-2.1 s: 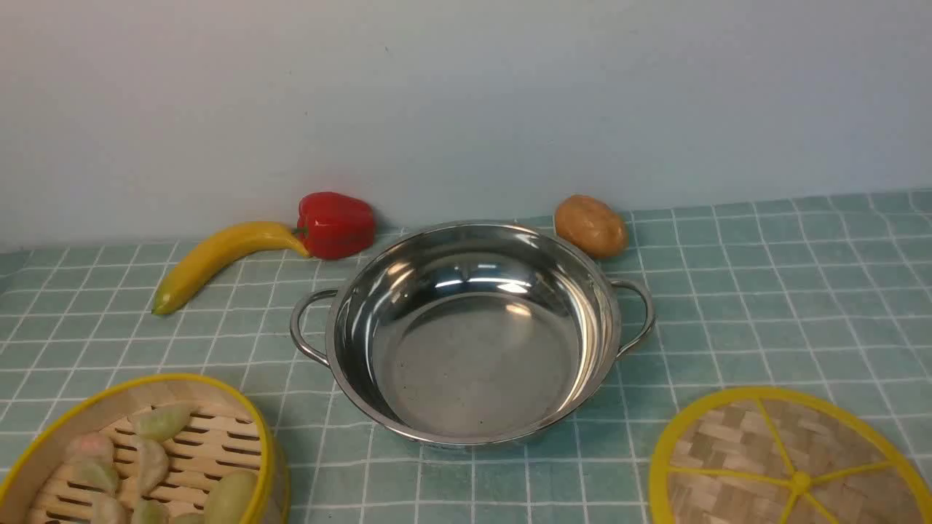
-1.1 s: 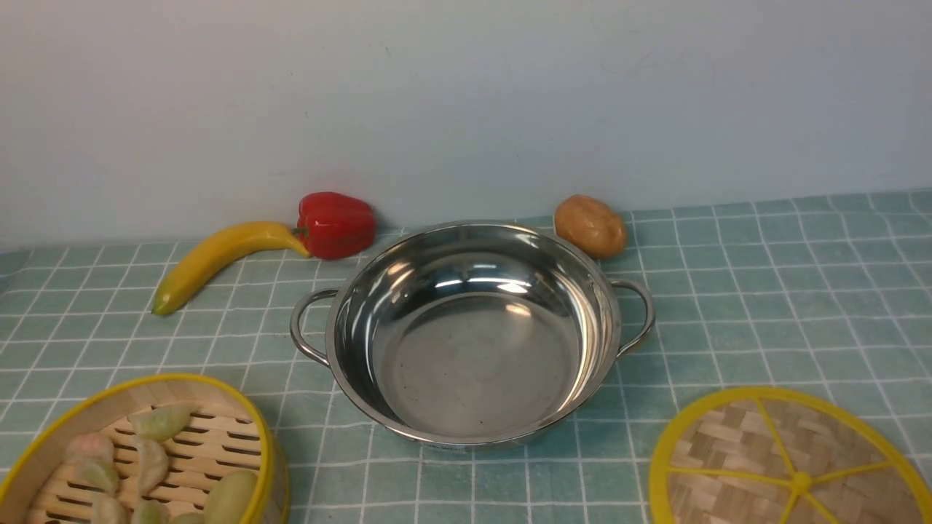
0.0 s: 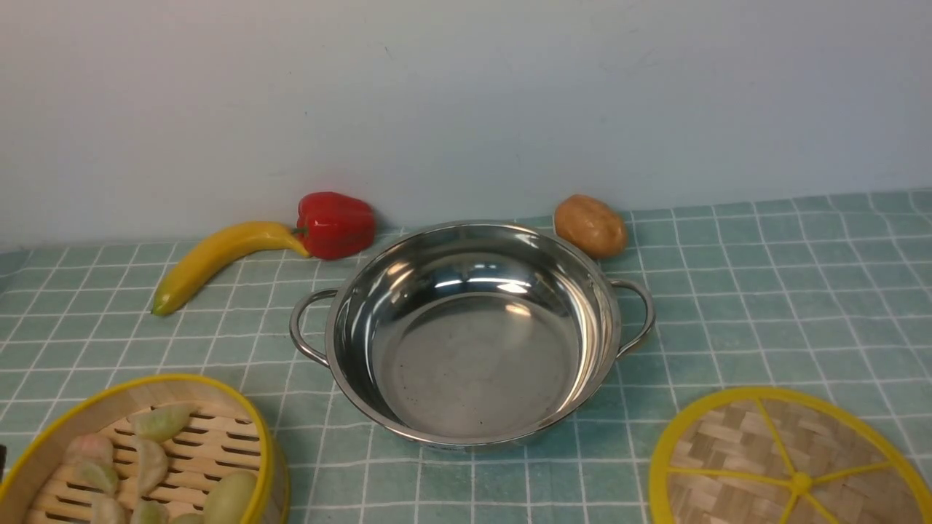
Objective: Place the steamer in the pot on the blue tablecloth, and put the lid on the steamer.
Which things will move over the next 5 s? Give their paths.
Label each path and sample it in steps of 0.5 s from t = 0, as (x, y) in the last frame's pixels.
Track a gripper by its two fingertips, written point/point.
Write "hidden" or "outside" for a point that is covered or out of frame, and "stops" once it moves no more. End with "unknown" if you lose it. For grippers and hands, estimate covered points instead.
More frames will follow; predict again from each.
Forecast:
bamboo steamer with dumplings: (141, 485) (141, 485) (141, 485) (141, 485) (141, 485) (141, 485) (141, 485) (141, 485) (134, 489) (122, 493) (117, 485)

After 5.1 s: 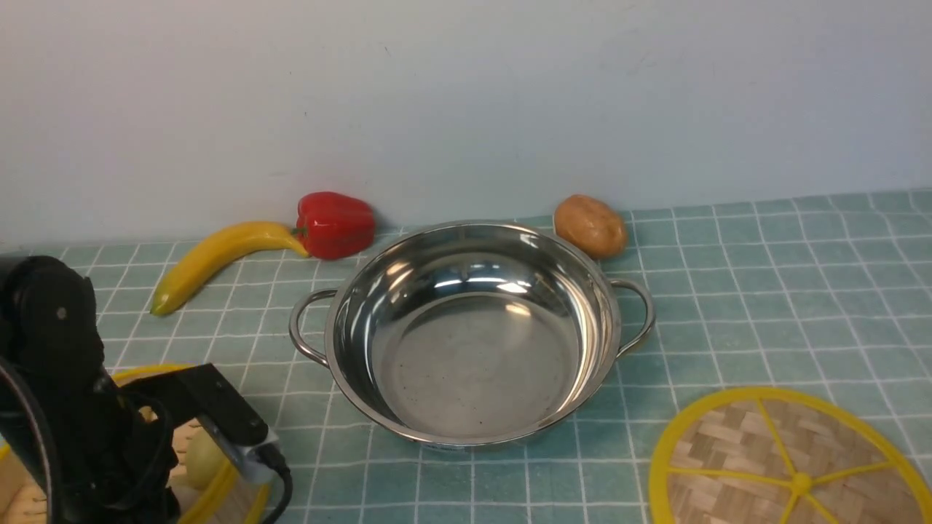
bamboo steamer with dumplings: (116, 483) (175, 397) (233, 310) (305, 283) (387, 296) (455, 310) (467, 321) (472, 325) stops
robot's left gripper: outside (128, 473)/(133, 480) (194, 356)/(198, 365) (370, 339)/(371, 349) (452, 346)/(454, 355) (459, 377)/(460, 386) (476, 389)/(477, 397) (478, 393)/(479, 401) (477, 341)/(494, 386) (394, 176)/(405, 192) outside

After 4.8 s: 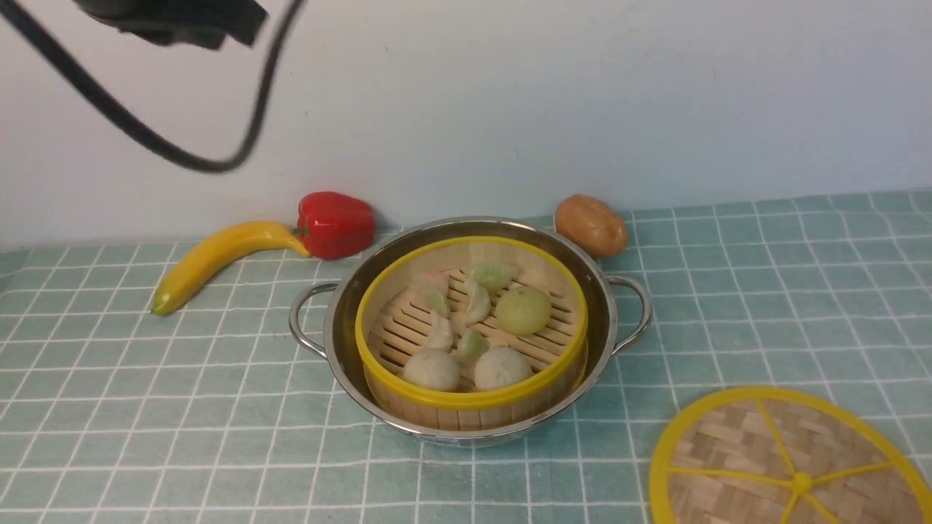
robot's left gripper: (205, 16)/(205, 16) outside outside (24, 440)/(34, 441) outside stops
robot's right gripper: outside outside outside outside outside outside outside outside outside outside (866, 406)/(894, 391)

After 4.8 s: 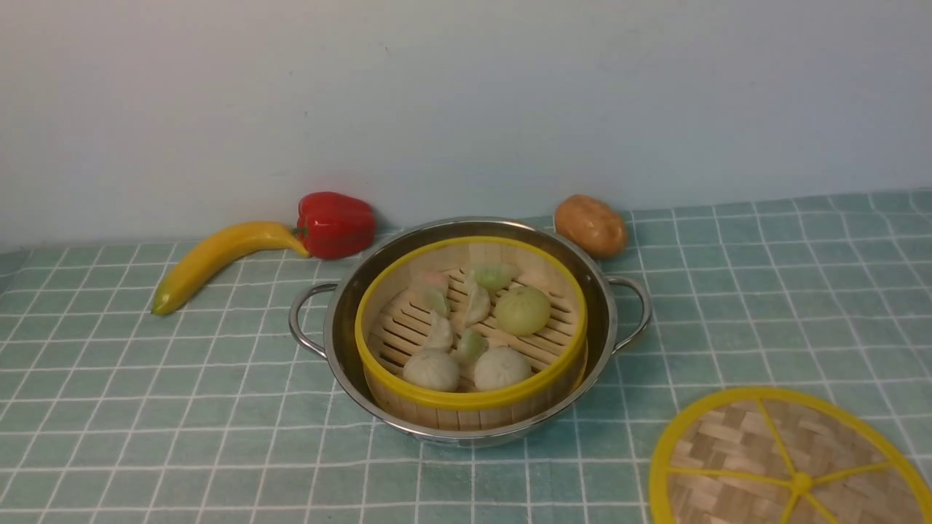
woven lid with yellow rim: (795, 488) (795, 488) (795, 488) (797, 484) (715, 396) (573, 258) (511, 258) (494, 267) (485, 265) (482, 274) (481, 285)
robot's right gripper: outside (808, 442)/(833, 430) (803, 476)/(827, 461) (802, 500)/(817, 492) (833, 385)/(852, 377) (620, 222)/(633, 208) (534, 259)/(544, 245) (520, 254)/(530, 241) (504, 247)/(514, 233) (501, 256)/(511, 243) (494, 264)/(503, 251)

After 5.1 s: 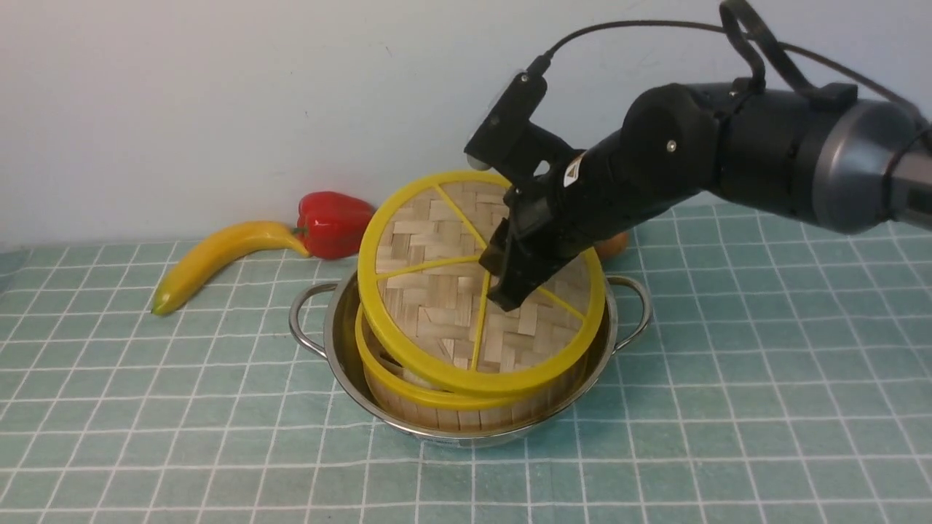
woven lid with yellow rim: (481, 284) (475, 295) (472, 298) (469, 291) (469, 304) (469, 310) stops
robot's right gripper: (493, 262)/(502, 248) (482, 273)/(491, 260) (476, 274)/(484, 260) (473, 266)/(481, 252) (470, 274)/(478, 260) (468, 284)/(476, 270) (448, 281)/(486, 229) (492, 74)/(492, 74) (539, 97)/(541, 96) outside outside

